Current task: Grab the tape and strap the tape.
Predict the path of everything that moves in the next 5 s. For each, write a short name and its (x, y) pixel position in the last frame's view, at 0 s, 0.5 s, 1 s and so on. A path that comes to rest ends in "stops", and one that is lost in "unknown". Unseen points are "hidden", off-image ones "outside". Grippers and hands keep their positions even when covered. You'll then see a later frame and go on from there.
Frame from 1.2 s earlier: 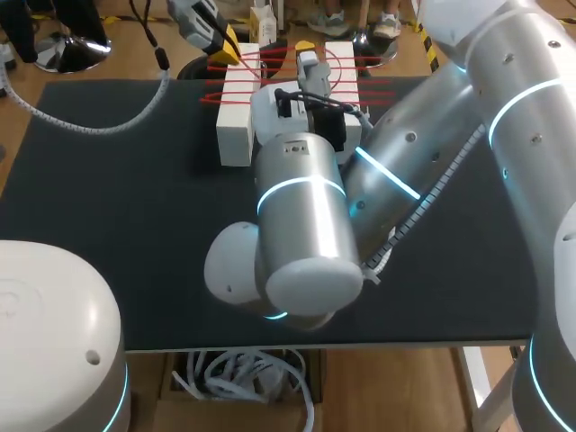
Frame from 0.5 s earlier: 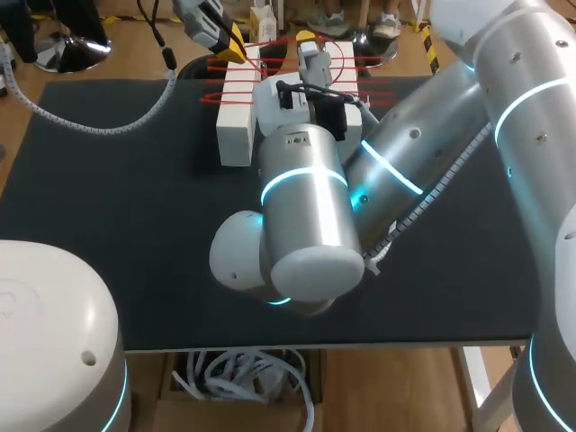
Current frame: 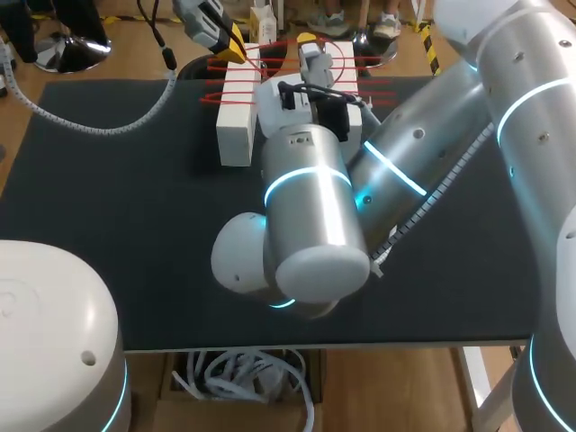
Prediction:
red cable tie loop: (294, 66) (294, 66) (292, 67) (291, 66) (289, 66) (285, 66) (283, 68) (279, 70) (251, 82) (195, 112) (138, 143)
robot's left gripper: (240, 52) (240, 52) (240, 52) (240, 52) (240, 52) (240, 52) (239, 52) (240, 52) (211, 68) (153, 105) (94, 145)
robot's right gripper: (308, 43) (306, 45) (303, 45) (295, 48) (287, 46) (273, 48) (266, 52) (274, 50) (278, 36) (283, 28) (283, 28)

